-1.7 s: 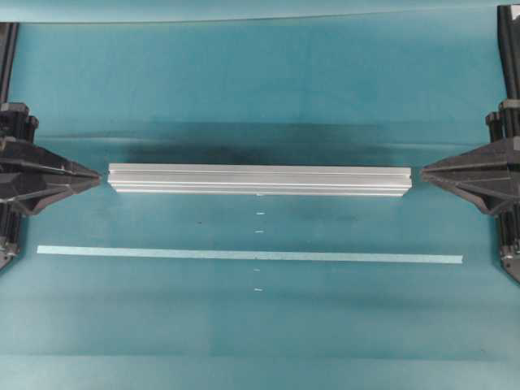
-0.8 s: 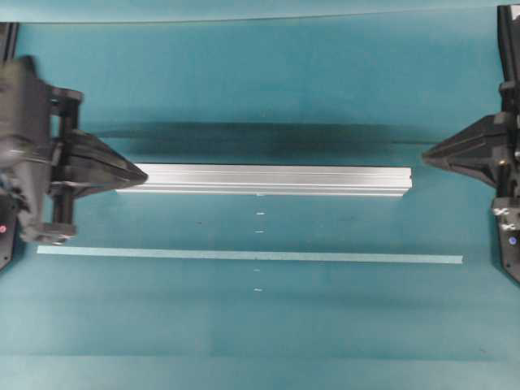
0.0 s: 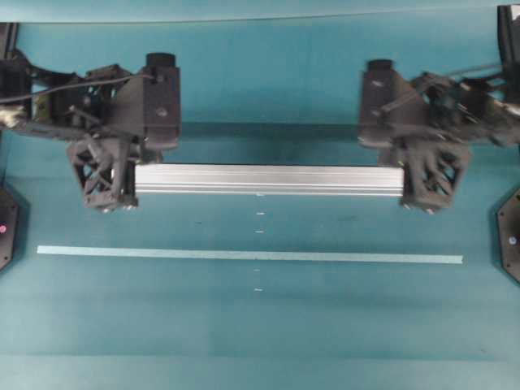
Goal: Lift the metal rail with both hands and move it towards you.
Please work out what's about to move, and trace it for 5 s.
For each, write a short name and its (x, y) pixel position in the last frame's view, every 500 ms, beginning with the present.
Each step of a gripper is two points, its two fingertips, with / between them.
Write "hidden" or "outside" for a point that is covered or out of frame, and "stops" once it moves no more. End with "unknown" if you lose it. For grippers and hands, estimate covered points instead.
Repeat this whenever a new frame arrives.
silver aluminium rail: (260, 180) (260, 180) (260, 180) (260, 180) (260, 180) (260, 180) (260, 180) (260, 180) (260, 180) (261, 177) (264, 162)
robot's left gripper: (179, 164)/(179, 164) (174, 158)/(174, 164) (184, 128)/(178, 186) (185, 133)/(181, 188) (185, 143)/(182, 196) (190, 151)/(187, 201) (189, 157)/(186, 206) (187, 163)/(184, 201) (187, 174)/(186, 191) (186, 172)/(185, 190) (177, 153)/(176, 174)
robot's right gripper: (377, 172)/(377, 172) (362, 161)/(362, 154) (362, 187)/(360, 133) (353, 193)/(354, 143) (352, 204)/(355, 155) (353, 211)/(355, 164) (352, 213)/(356, 168) (352, 210)/(355, 170) (352, 200)/(354, 181) (352, 200)/(354, 180) (373, 179)/(374, 156)

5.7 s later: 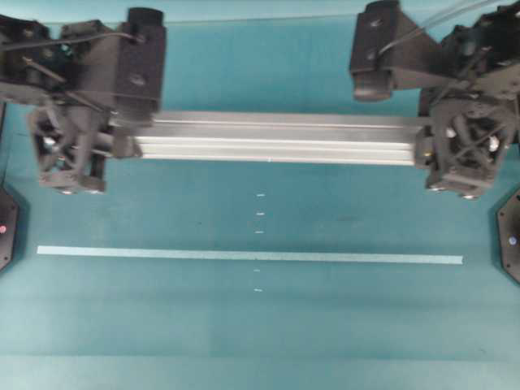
silver aluminium rail: (269, 138) (269, 137) (270, 151) (269, 183) (265, 205) (263, 221) (262, 229) (260, 233) stops
robot's left gripper: (171, 130)/(168, 156) (170, 130)/(165, 157) (172, 136)/(168, 163) (182, 175)/(180, 199) (188, 198)/(186, 219) (186, 212)/(185, 231) (188, 219)/(187, 238) (186, 223)/(185, 241) (189, 226)/(189, 244) (189, 230)/(189, 248) (192, 231)/(192, 249)
robot's right gripper: (406, 168)/(409, 140) (410, 171)/(412, 141) (412, 177)/(414, 148) (391, 209)/(394, 183) (372, 229)/(375, 206) (362, 245)/(364, 223) (358, 248)/(361, 227) (352, 256)/(355, 235) stops

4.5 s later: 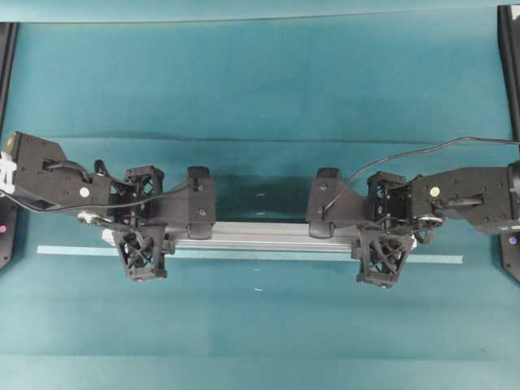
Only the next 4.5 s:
robot's left gripper: (189, 230)/(189, 248) (192, 231)/(192, 249) (194, 228)/(194, 257) (190, 219)/(190, 266) (185, 212)/(184, 262) (179, 193)/(178, 249) (165, 184)/(163, 242) (150, 172)/(146, 234) (114, 151)/(106, 219) (102, 148)/(93, 216)
robot's right gripper: (351, 257)/(353, 236) (349, 256)/(351, 236) (344, 265)/(349, 227) (341, 270)/(348, 224) (332, 264)/(340, 216) (338, 243)/(344, 189) (370, 233)/(373, 174) (395, 227)/(395, 166) (426, 219)/(423, 154) (444, 219)/(439, 154)

